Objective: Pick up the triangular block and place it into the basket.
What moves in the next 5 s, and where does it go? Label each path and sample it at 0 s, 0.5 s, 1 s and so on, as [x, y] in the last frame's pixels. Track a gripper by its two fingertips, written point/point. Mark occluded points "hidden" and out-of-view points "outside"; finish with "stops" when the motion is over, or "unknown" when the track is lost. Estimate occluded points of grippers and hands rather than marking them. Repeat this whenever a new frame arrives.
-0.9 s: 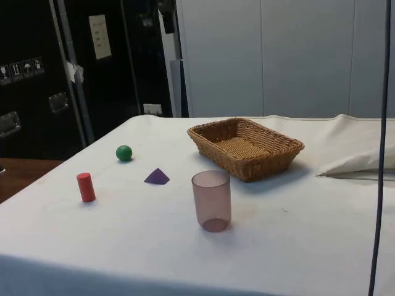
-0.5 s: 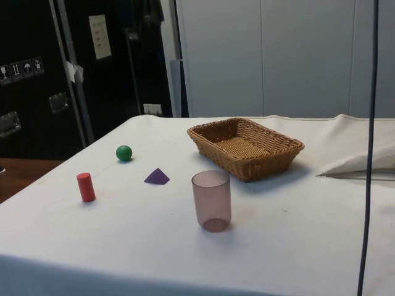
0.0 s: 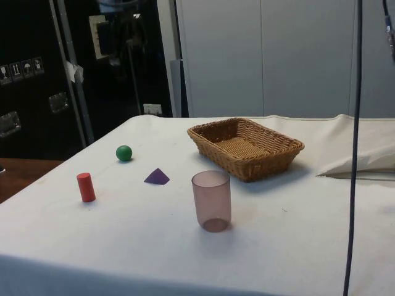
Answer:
purple triangular block: [157, 177] [157, 177] [157, 177] [157, 177] [157, 177] [157, 177] [157, 177] [157, 177] [157, 177] [156, 170] [152, 154]
robot gripper: [122, 80]/[139, 68] [110, 102]/[128, 88] [121, 119]/[137, 105] [131, 137]/[147, 121] [142, 155]/[156, 138] [146, 164]/[160, 146] [147, 171]/[162, 154] [147, 176]/[162, 162] [151, 178]/[160, 169] [151, 171]/[157, 164] [147, 155]/[153, 149]

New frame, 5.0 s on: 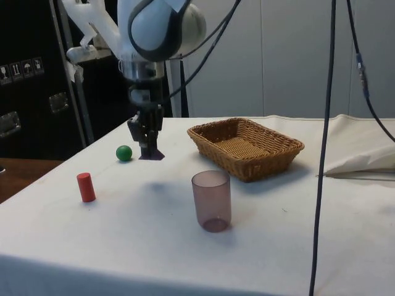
purple triangular block: [152, 154] [155, 136] [172, 121] [193, 112] [212, 111] [230, 122] [240, 130] [239, 133] [238, 140] [238, 144] [238, 148]
robot gripper: [147, 155]/[153, 149] [149, 138]/[156, 132] [167, 121]/[173, 117] [188, 113]/[193, 108] [207, 112]/[212, 108] [226, 123]/[230, 118] [236, 131]/[239, 127] [235, 135]/[239, 130] [233, 139]/[237, 134] [227, 132]/[232, 125] [221, 126]/[227, 115]

